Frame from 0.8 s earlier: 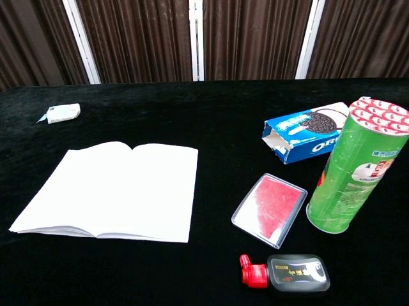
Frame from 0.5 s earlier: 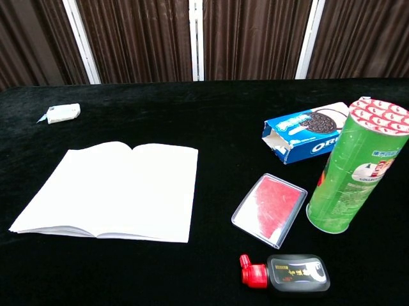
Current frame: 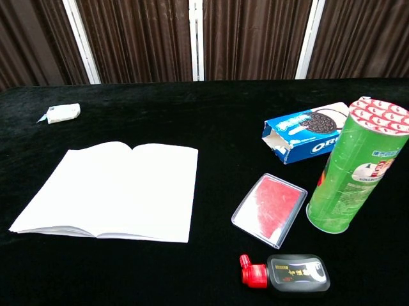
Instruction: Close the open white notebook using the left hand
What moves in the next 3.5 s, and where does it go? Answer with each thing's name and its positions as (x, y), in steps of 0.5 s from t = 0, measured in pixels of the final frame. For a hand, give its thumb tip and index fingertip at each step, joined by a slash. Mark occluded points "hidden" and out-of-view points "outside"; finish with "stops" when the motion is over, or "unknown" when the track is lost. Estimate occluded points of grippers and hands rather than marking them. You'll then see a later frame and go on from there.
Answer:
white notebook: (115, 191) (115, 191) (115, 191) (115, 191) (115, 191) (118, 185) (120, 177) (158, 189)
left robot hand: outside outside (22, 233)/(61, 162) (29, 236)/(68, 167) (36, 234)/(74, 170) (43, 213)/(81, 159) (52, 194)/(89, 135) (100, 167)/(130, 105)

